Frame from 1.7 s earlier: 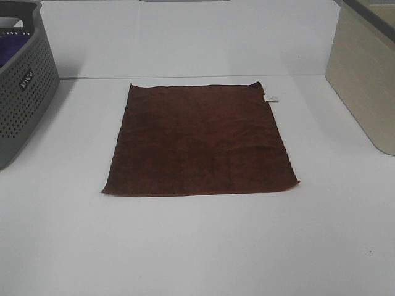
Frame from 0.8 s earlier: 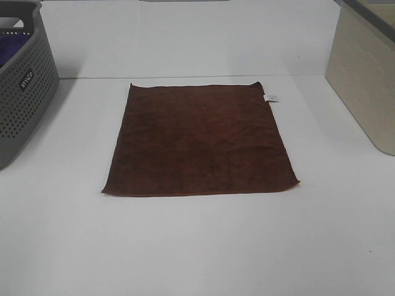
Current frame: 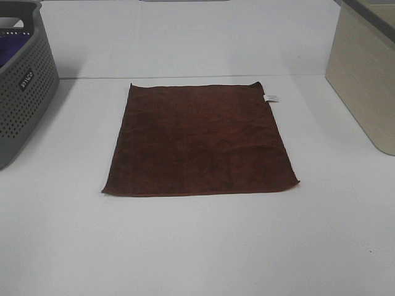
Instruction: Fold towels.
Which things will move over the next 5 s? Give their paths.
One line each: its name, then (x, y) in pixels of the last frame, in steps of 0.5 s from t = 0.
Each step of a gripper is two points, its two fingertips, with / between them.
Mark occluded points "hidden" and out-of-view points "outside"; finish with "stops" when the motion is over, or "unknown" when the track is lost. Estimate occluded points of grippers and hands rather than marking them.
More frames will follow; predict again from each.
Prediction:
left gripper: outside outside outside outside outside outside outside outside outside (95, 140)/(62, 165) (120, 145)/(89, 170)
right gripper: outside outside outside outside outside outside outside outside outside (292, 123)/(324, 136) (277, 140)/(307, 156)

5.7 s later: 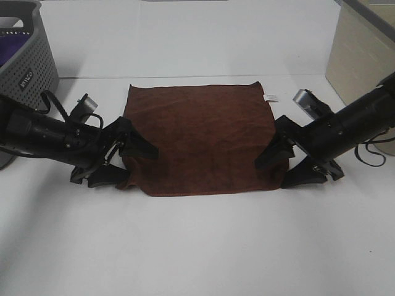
brown towel: (201, 142) (200, 149) (199, 156) (203, 146) (202, 130) (201, 123) (201, 126) stops
left gripper: (157, 154)/(129, 177) (142, 175)/(122, 191) (127, 197)/(116, 205) (131, 166)/(120, 172) (136, 117)/(127, 123) (142, 100)/(134, 106) (155, 106)/(136, 113) (161, 95)/(125, 107) (145, 90)/(110, 105) (150, 113)/(119, 129) (144, 128)/(137, 131)
right gripper: (257, 165)/(282, 184) (267, 181)/(283, 194) (277, 196)/(284, 204) (279, 164)/(284, 170) (268, 109)/(273, 115) (261, 96)/(266, 102) (256, 102)/(270, 110) (255, 100)/(286, 111) (265, 99)/(298, 109) (269, 106)/(302, 115) (269, 107)/(302, 116)

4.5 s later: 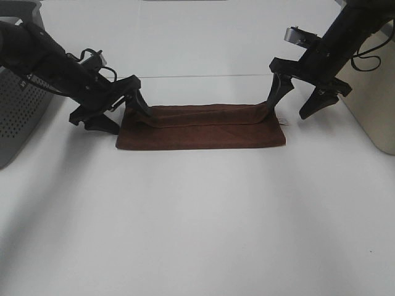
brown towel: (201, 127) (201, 127) (170, 122) (192, 122) (197, 124) (197, 123) (198, 123) (202, 122) (213, 120) (217, 120) (217, 120)
left gripper: (151, 115)/(119, 131) (142, 126)/(135, 129) (118, 100)/(112, 103) (184, 90)/(178, 93) (219, 96)/(202, 105) (216, 79)/(187, 90) (161, 61)/(132, 70) (156, 66)/(127, 74) (154, 66)/(125, 74) (152, 58)/(122, 65) outside
right gripper: (269, 107)/(302, 116) (269, 107)/(302, 116) (269, 108)/(302, 116) (269, 108)/(302, 116) (269, 108)/(302, 116) (244, 92)/(273, 107) (198, 69)/(222, 93) (199, 89)/(222, 110) (219, 88)/(245, 107) (243, 56)/(274, 70) (283, 24)/(324, 34)

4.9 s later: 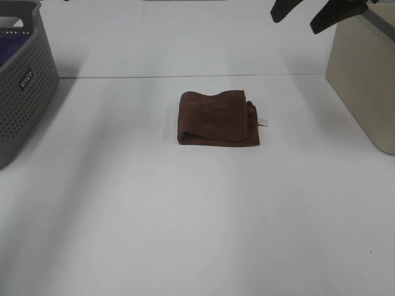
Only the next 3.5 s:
right gripper: (275, 19)/(314, 30) (337, 53)/(389, 60) (365, 139)/(394, 151) outside outside outside outside outside

